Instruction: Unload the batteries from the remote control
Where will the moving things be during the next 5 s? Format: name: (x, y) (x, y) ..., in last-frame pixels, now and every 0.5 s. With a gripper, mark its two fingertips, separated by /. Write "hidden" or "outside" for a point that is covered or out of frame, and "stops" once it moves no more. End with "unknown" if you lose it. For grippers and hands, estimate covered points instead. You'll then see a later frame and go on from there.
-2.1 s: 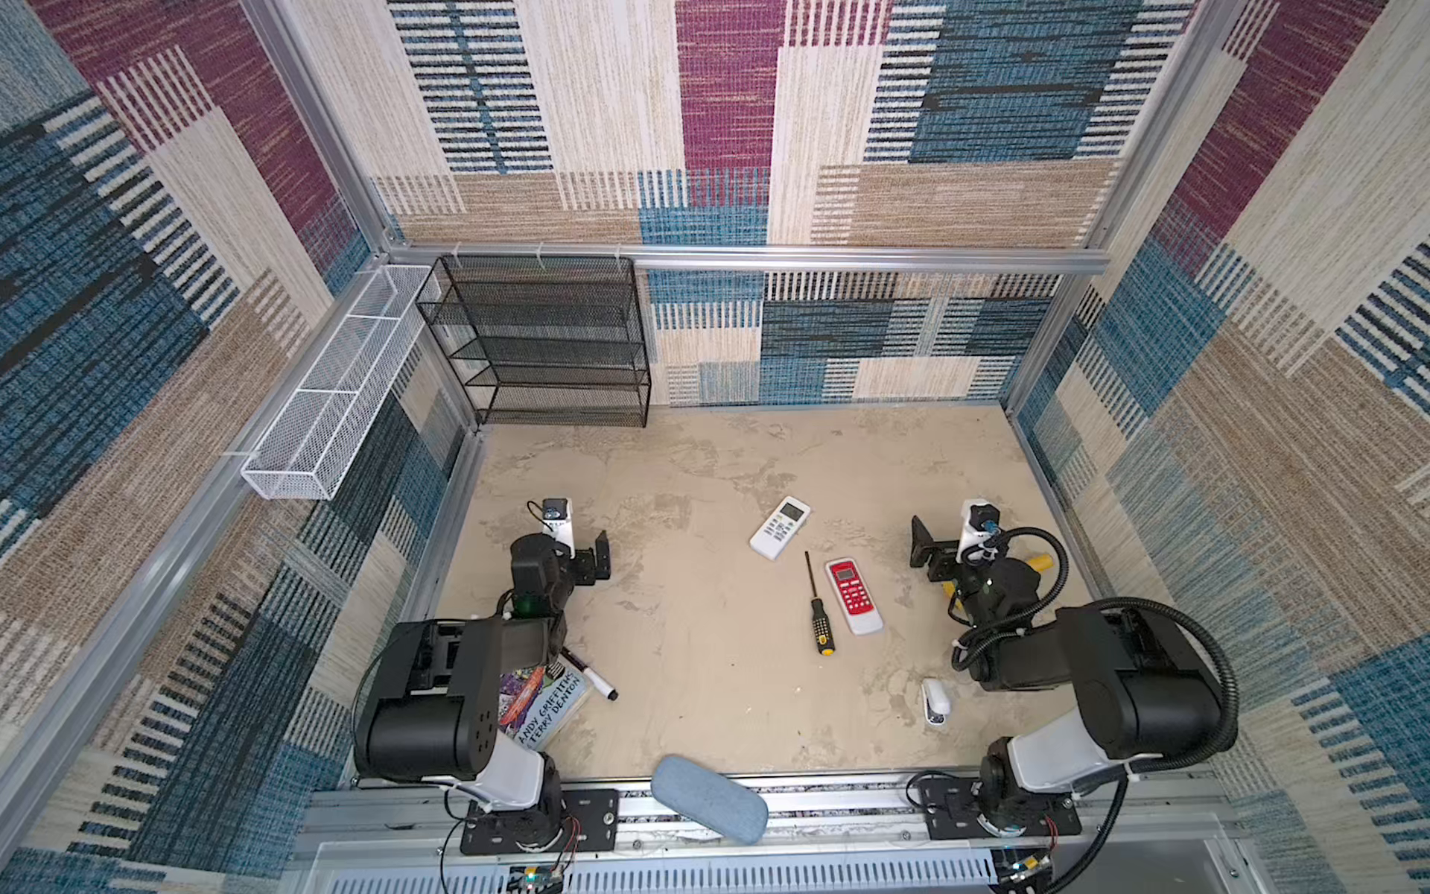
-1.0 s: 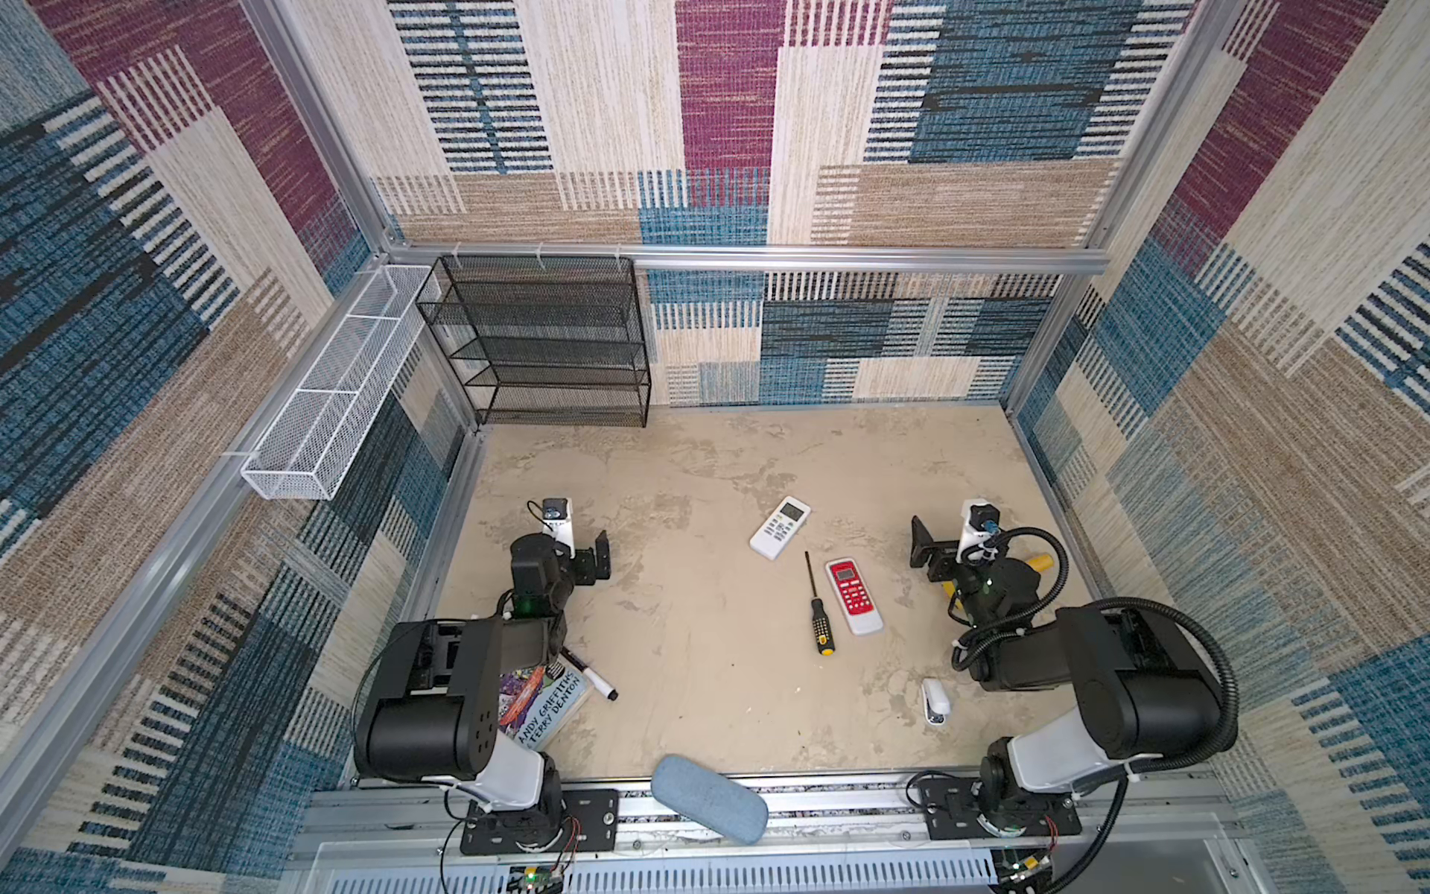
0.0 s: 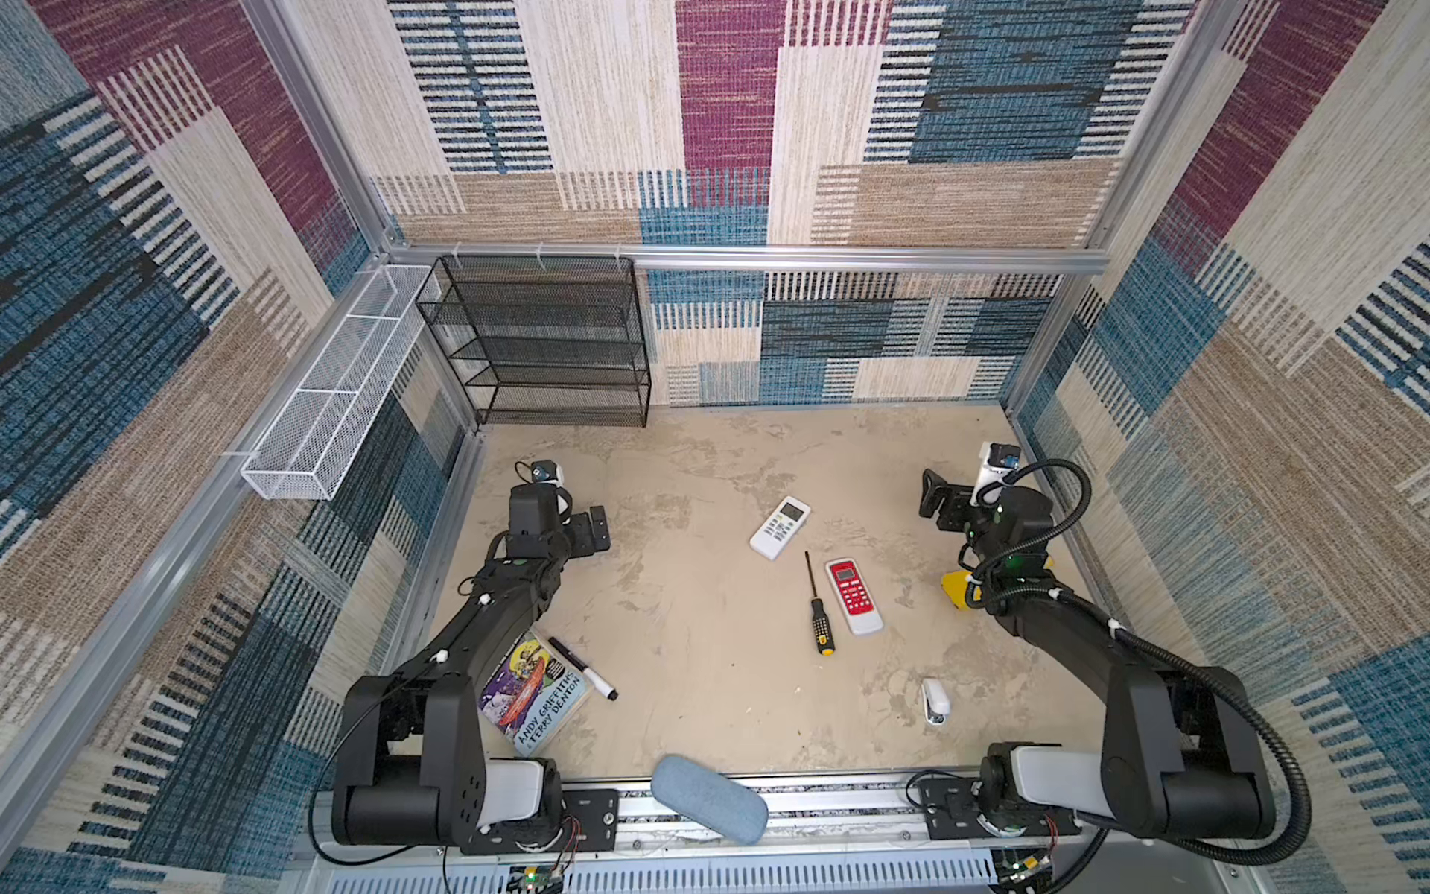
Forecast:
white remote control: (780, 527) (780, 527) (780, 527) (780, 527) (780, 527) (780, 527) (779, 526) (774, 519) (762, 510) (741, 513) (726, 516)
robot's left gripper: (545, 523)/(600, 515) (631, 546)/(684, 548) (707, 526)/(757, 535) (746, 512)/(793, 529) (755, 509)/(799, 529) (764, 517)/(801, 535) (770, 518)/(797, 531) (767, 507)/(794, 518) (751, 500)/(782, 503) (727, 514)/(759, 508) (715, 515)/(746, 505)
robot's right gripper: (928, 473)/(983, 479) (892, 506)/(945, 514) (883, 522)/(933, 534) (876, 523)/(925, 533) (872, 526)/(920, 536) (868, 528)/(916, 537) (868, 529)/(916, 537) (865, 528)/(910, 533) (829, 533)/(861, 531) (767, 532)/(787, 526) (734, 538)/(750, 532)

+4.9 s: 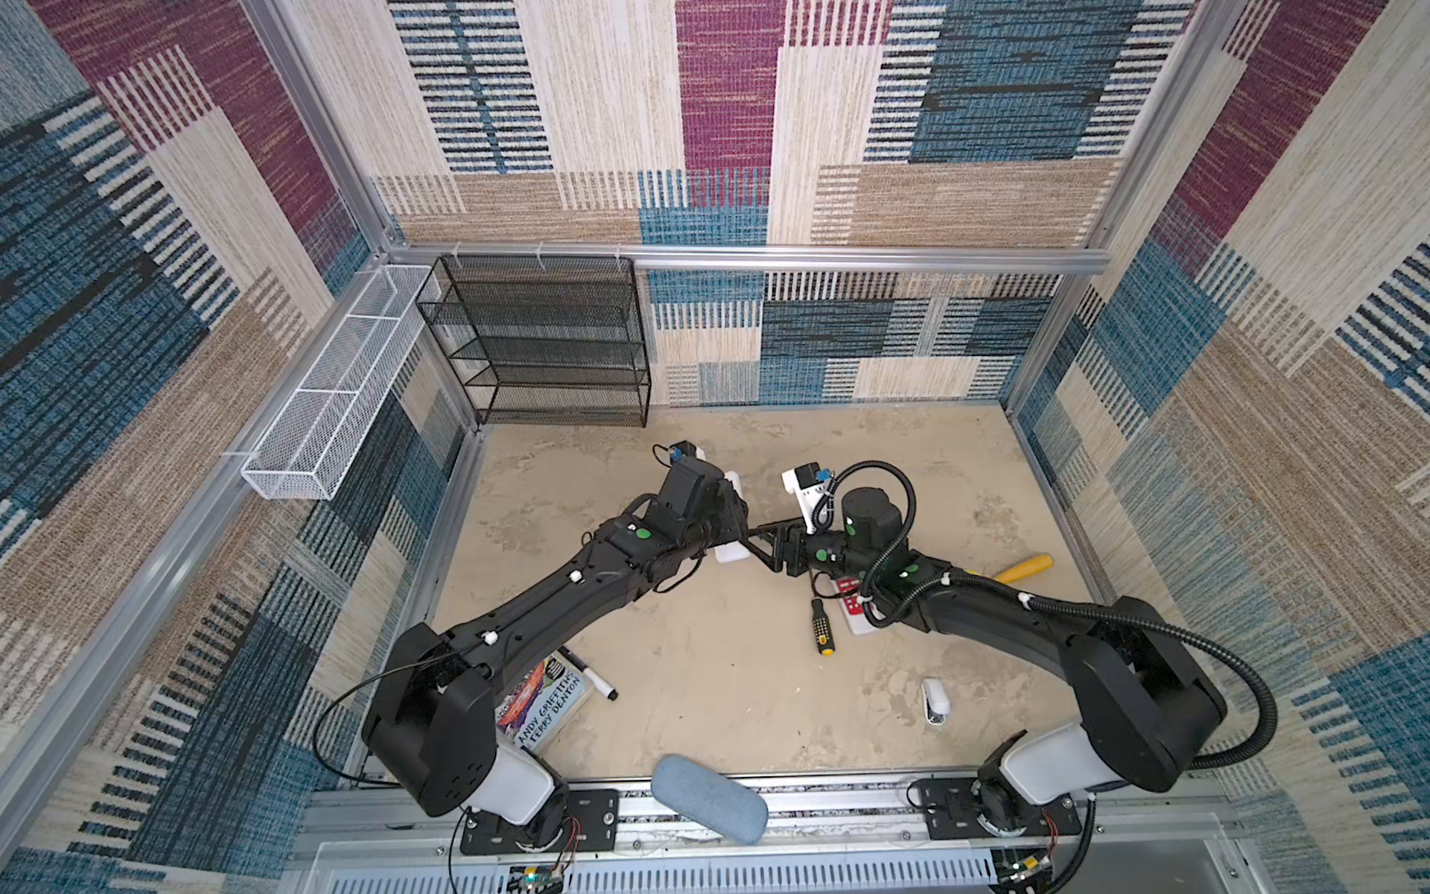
robot's left gripper: (714, 516)/(745, 507) (716, 513)/(746, 502) (718, 512)/(748, 501) (717, 509)/(752, 496) (673, 484)/(726, 462) (653, 519)/(701, 491) (689, 528)/(726, 502) (708, 521)/(724, 508) (714, 521)/(721, 514) (710, 520)/(717, 514) (691, 510)/(698, 505)

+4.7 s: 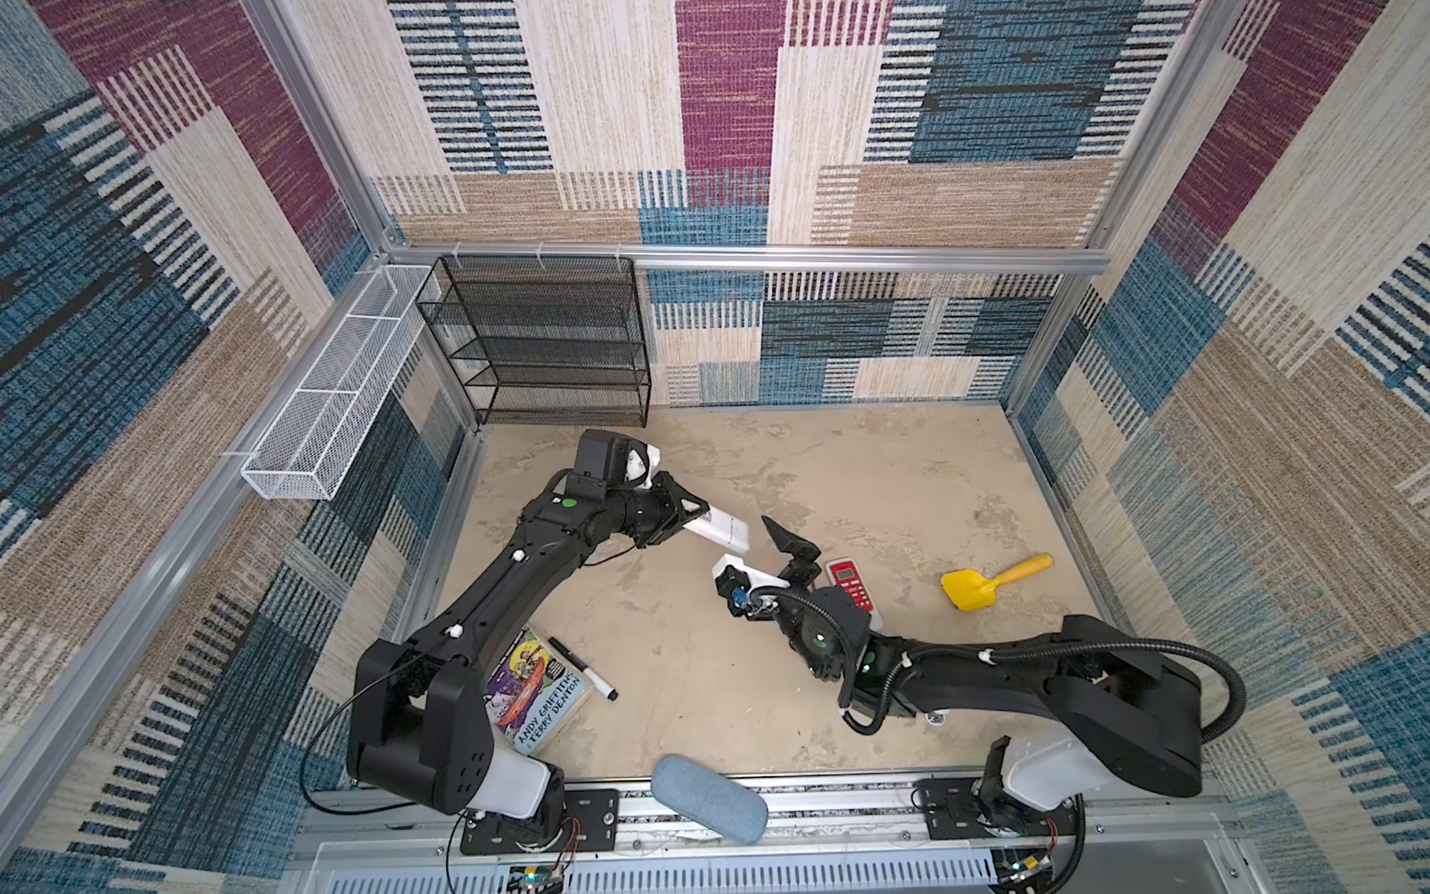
small white battery cover: (737, 534) (734, 526) (731, 518) stops
robot's right gripper: (728, 560)/(764, 520) (747, 540)/(787, 506) (755, 509)/(772, 501) (744, 508)/(756, 505) (736, 507)/(746, 505) (730, 507)/(736, 506) (736, 501)/(742, 500) (737, 501)/(743, 501) (738, 503)/(743, 503) (736, 506)/(740, 506) (730, 509)/(733, 509)

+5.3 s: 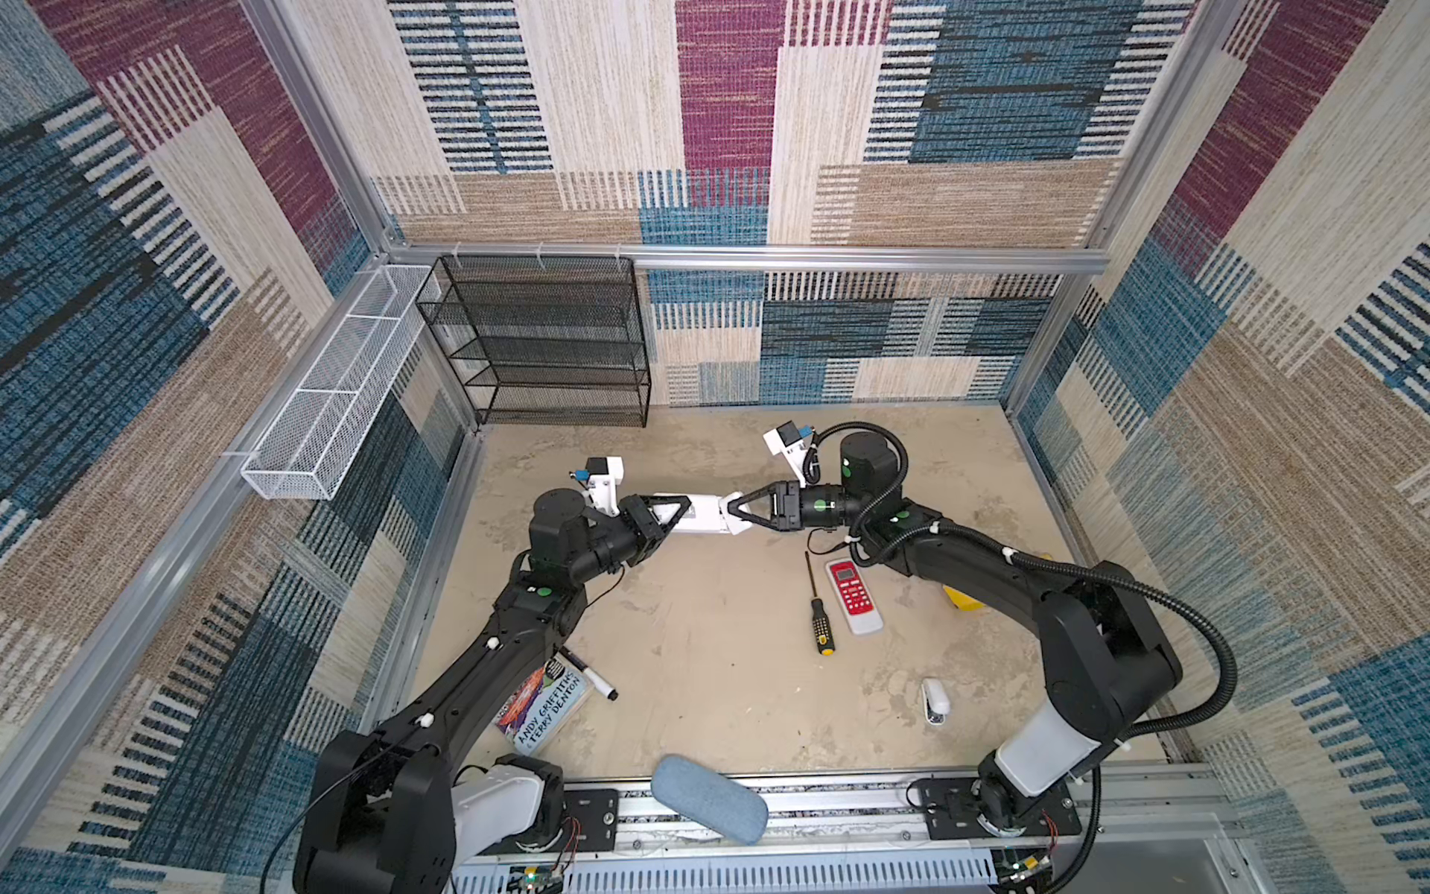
white remote control: (697, 514) (693, 516) (675, 536) (670, 550) (670, 554) (670, 555) (673, 557) (678, 560) stops
robot's left gripper: (685, 505)/(689, 500) (681, 508)/(685, 503) (663, 528)/(667, 523) (660, 541)/(665, 536) (659, 546)/(664, 541) (658, 547)/(664, 542) (660, 548)/(666, 543) (669, 548)/(674, 545) stops
robot's right gripper: (729, 508)/(730, 508) (728, 507)/(729, 507) (738, 503)/(739, 503) (734, 524)/(736, 524) (736, 522)/(739, 522) (736, 520)/(746, 521) (750, 512)/(775, 510) (751, 527)/(772, 499) (700, 573)/(719, 514) (669, 589)/(683, 530) (666, 582)/(674, 540)

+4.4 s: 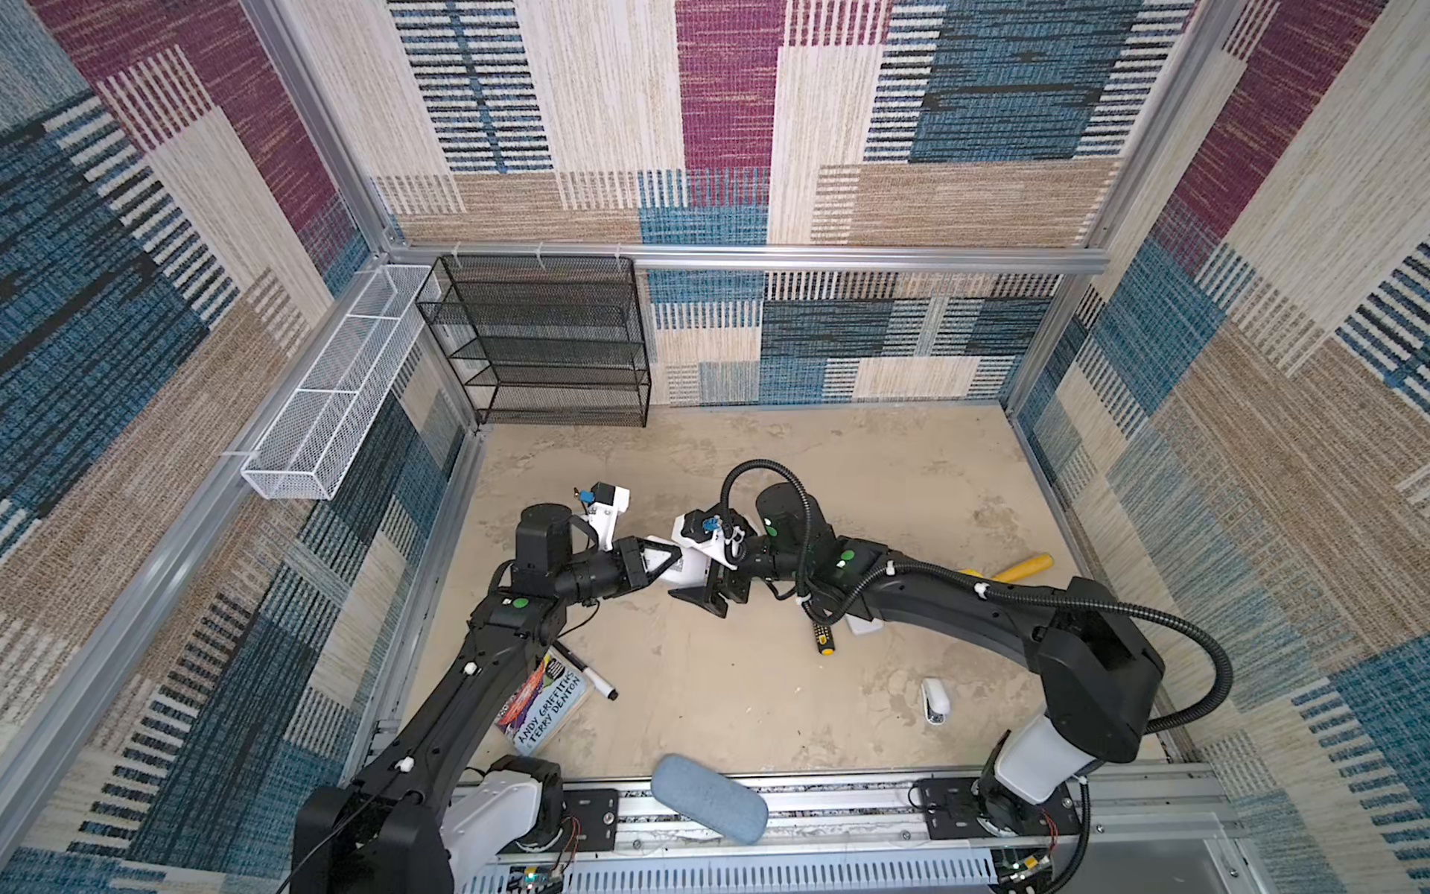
white remote control: (684, 565) (685, 565) (686, 564) (691, 565) (704, 575) (712, 595) stops
robot's left gripper: (673, 554)/(679, 551) (673, 553)/(679, 551) (673, 553)/(679, 550) (665, 557)/(687, 547) (609, 581)/(655, 558) (587, 590)/(635, 566) (587, 594)/(635, 570) (589, 595)/(638, 573) (589, 594)/(638, 572) (593, 593)/(641, 572) (605, 586)/(650, 566)
robot's right gripper: (672, 590)/(686, 528) (665, 582)/(674, 537) (667, 580)/(673, 546) (671, 583)/(677, 549) (688, 593)/(697, 563) (704, 620)/(713, 592) (696, 616)/(703, 589) (694, 618)/(701, 587) (706, 624)/(716, 583) (734, 610)/(749, 569) (756, 596)/(782, 563)

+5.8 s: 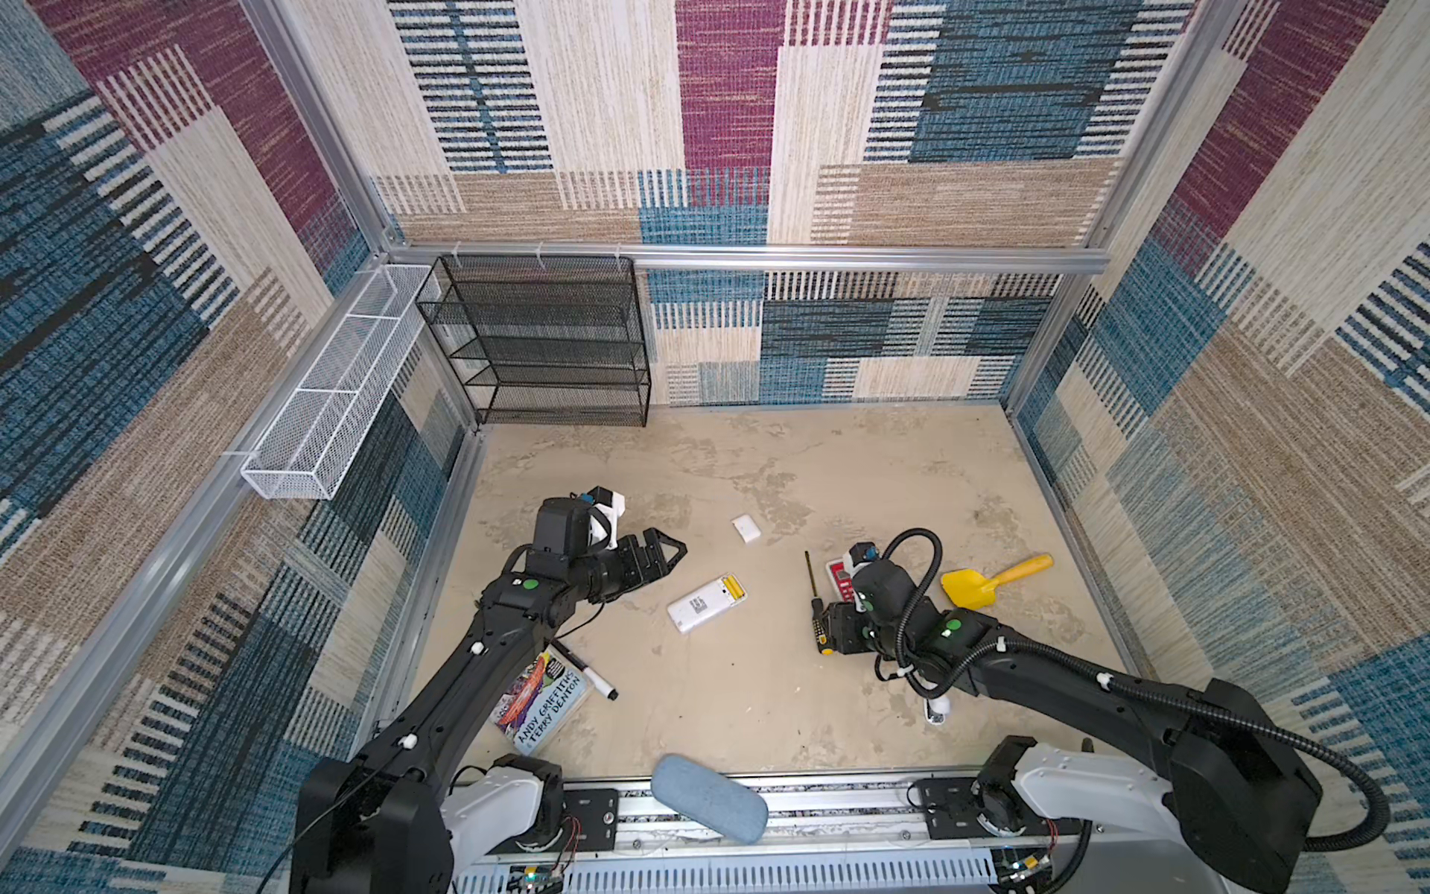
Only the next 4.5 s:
black and yellow screwdriver: (818, 608) (818, 608) (811, 606) (790, 595) (764, 578) (756, 575) (754, 573) (745, 566) (728, 557) (724, 550)
robot's left gripper: (646, 568)/(684, 549) (657, 565)/(695, 546) (659, 562)/(696, 544) (666, 558)/(703, 539) (707, 549)/(734, 534) (727, 531)/(739, 522) (733, 523)/(734, 522) (710, 514)/(711, 512) (691, 515)/(691, 513) (692, 511)/(692, 508)
robot's right gripper: (821, 619)/(851, 617) (802, 630)/(830, 627) (809, 626)/(821, 624) (795, 624)/(807, 619) (770, 599)/(781, 592) (761, 599)/(771, 592) (760, 593)/(770, 585) (748, 590)/(787, 541) (740, 579)/(764, 541) (734, 575)/(752, 544)

